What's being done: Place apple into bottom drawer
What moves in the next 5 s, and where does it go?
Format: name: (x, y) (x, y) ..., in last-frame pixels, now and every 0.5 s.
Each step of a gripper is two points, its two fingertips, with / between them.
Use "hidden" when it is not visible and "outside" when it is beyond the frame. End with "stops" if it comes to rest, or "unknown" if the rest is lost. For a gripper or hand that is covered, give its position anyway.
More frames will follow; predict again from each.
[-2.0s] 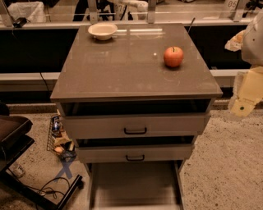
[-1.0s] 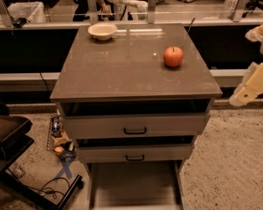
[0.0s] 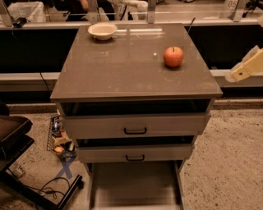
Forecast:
robot gripper: (228, 78)/(259, 21) (206, 70)/(237, 22) (182, 60)/(210, 23) (174, 59)/(199, 26) (169, 60)/(193, 31) (164, 62)/(183, 39) (162, 59)/(172, 46) (162, 59)/(171, 46) (161, 59)/(169, 46) (159, 59)/(168, 46) (158, 59)/(167, 47)

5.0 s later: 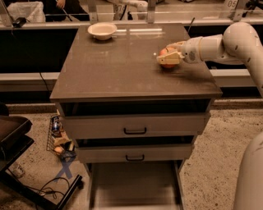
red apple: (168, 58) (168, 58) (167, 58) (165, 59) (164, 59) (168, 53) (182, 40) (200, 48) (209, 83) (229, 128) (237, 143)
robot gripper: (158, 59)/(167, 47) (155, 69)/(174, 45) (156, 67)/(170, 48) (156, 66)/(165, 50) (155, 65)/(164, 50) (159, 60)/(167, 45) (171, 47)/(182, 31) (186, 57)/(198, 37) (194, 94)/(208, 71) (216, 137)/(228, 116) (223, 152)/(235, 131)

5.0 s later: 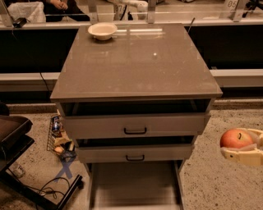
red apple: (237, 143) (219, 152) (196, 169) (177, 177) (170, 179) (166, 178) (158, 178) (149, 181) (143, 183) (137, 183) (132, 184)
robot gripper: (223, 152)/(235, 131) (206, 161)/(217, 141) (185, 178)/(195, 160) (168, 186)/(177, 168) (161, 188)/(169, 170) (157, 187)/(166, 169) (150, 185)/(158, 169) (143, 189)/(149, 173) (138, 191)/(143, 175) (132, 191)/(137, 175) (127, 192)/(132, 176)

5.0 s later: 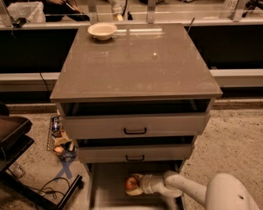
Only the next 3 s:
red apple: (132, 184) (122, 186) (115, 189) (114, 190) (114, 190) (114, 191) (115, 194)
robot gripper: (127, 192)/(132, 176) (118, 195)/(122, 178) (111, 198)/(115, 181) (110, 199)/(114, 181) (109, 199)/(114, 182) (110, 202)/(114, 180) (112, 208)/(117, 175)

